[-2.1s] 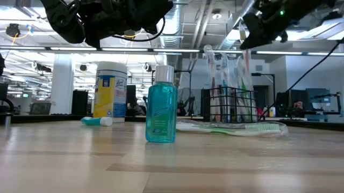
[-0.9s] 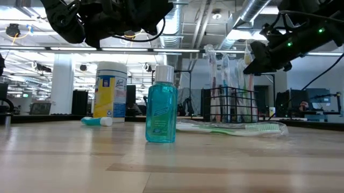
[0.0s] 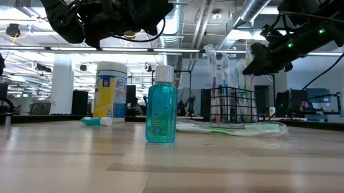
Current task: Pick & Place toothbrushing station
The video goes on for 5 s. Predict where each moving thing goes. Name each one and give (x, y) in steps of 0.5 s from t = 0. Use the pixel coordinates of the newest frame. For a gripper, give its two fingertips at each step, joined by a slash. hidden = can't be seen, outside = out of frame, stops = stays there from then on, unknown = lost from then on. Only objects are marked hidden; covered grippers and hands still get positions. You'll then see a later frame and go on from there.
robot's left gripper: (173, 5)/(168, 1) (173, 5)/(168, 1) (173, 6)/(168, 1) (173, 6)/(168, 1) (173, 6)/(169, 1) (173, 6)/(169, 1) (172, 12)/(167, 5) (161, 42)/(154, 36) (125, 81)/(122, 82) (103, 98)/(100, 101) (93, 107)/(89, 111)
robot's right gripper: (243, 73)/(247, 74) (246, 76)/(246, 76) (244, 79)/(246, 79) (245, 77)/(248, 77) (244, 72)/(250, 73) (248, 71)/(253, 72) (262, 75)/(264, 79) (265, 69)/(265, 75) stops

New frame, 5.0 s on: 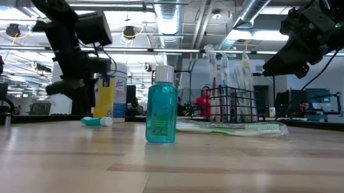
small teal mouthwash bottle: (96, 121) (96, 121) (97, 121) (100, 121) (104, 121) (106, 119) (117, 103) (138, 61) (151, 30) (152, 18) (155, 22)
robot's left gripper: (93, 107)/(89, 111) (91, 113)/(83, 121) (92, 115)/(84, 123) (94, 120)/(87, 127) (93, 123)/(90, 126) (93, 123)/(92, 125) (107, 108)/(105, 109) (135, 74)/(134, 73) (148, 42)/(147, 40) (151, 30)/(149, 27) (152, 36)/(150, 33)
robot's right gripper: (263, 69)/(263, 74) (263, 69)/(263, 74) (261, 74)/(261, 79) (261, 74)/(261, 79) (261, 74)/(261, 79) (261, 74)/(261, 79) (259, 69)/(258, 74) (249, 44)/(248, 50) (232, 31)/(232, 36) (200, 15)/(202, 19) (176, 11)/(177, 15)

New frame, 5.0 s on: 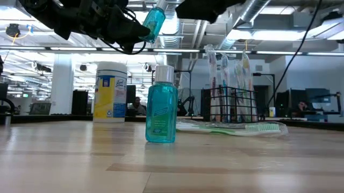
small teal mouthwash bottle: (155, 22) (153, 22) (153, 22) (153, 22) (154, 26) (153, 28) (152, 27) (153, 26) (155, 24) (179, 30) (208, 19)
robot's left gripper: (152, 36)/(150, 33) (150, 36)/(148, 33) (150, 36)/(148, 34) (150, 36)/(148, 34) (150, 39)/(147, 36) (149, 41)/(147, 38) (149, 40)/(147, 38) (149, 41)/(147, 38) (153, 41)/(149, 37) (153, 47)/(150, 43) (153, 47)/(149, 43)
robot's right gripper: (176, 11)/(177, 15) (166, 9)/(166, 15) (162, 5)/(162, 14) (162, 4)/(161, 13) (151, 16)/(151, 24) (148, 25)/(148, 33) (151, 21)/(150, 27) (150, 23)/(150, 26) (154, 18)/(154, 21) (178, 28)/(177, 32) (208, 18)/(207, 22)

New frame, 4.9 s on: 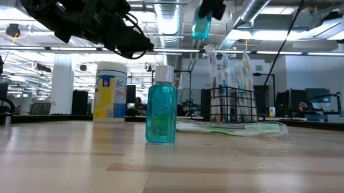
small teal mouthwash bottle: (203, 19) (230, 17) (238, 25) (243, 41) (242, 53) (239, 59) (236, 66) (235, 74) (235, 84) (235, 89) (235, 93)
robot's right gripper: (201, 18)/(200, 22) (228, 16)/(228, 20) (235, 23)/(235, 26) (240, 41)/(241, 43) (239, 53)/(240, 54) (234, 64)/(236, 65) (231, 68)/(233, 69) (233, 80)/(234, 81) (232, 85)/(234, 86) (230, 89)/(231, 90) (228, 89)/(230, 90)

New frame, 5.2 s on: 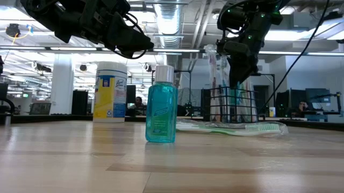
small teal mouthwash bottle: (235, 94) (235, 96) (233, 95) (233, 95) (233, 95) (233, 95) (233, 95) (233, 95) (233, 95) (233, 104) (233, 107)
robot's right gripper: (229, 89)/(230, 90) (229, 93)/(231, 94) (228, 95)/(229, 96) (228, 95)/(230, 96) (228, 95)/(230, 96) (228, 95)/(230, 96) (229, 95)/(230, 96) (229, 95)/(230, 96) (230, 95)/(232, 97) (230, 95)/(232, 97) (232, 97)/(234, 98)

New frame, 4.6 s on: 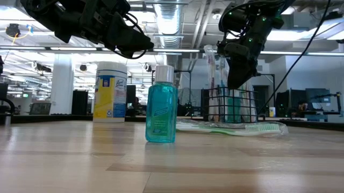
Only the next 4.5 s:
robot's left gripper: (153, 46)/(150, 41) (153, 46)/(150, 41) (153, 46)/(150, 41) (153, 46)/(150, 42) (153, 46)/(150, 41) (153, 46)/(150, 41) (153, 46)/(150, 41) (153, 46)/(150, 41) (153, 45)/(150, 41) (140, 46)/(134, 41)
robot's right gripper: (230, 95)/(232, 97) (232, 96)/(234, 98) (230, 96)/(233, 98) (231, 91)/(234, 93) (233, 90)/(235, 92) (233, 90)/(235, 92) (235, 88)/(238, 90) (232, 74)/(236, 76) (240, 63)/(243, 66) (240, 48)/(242, 52)

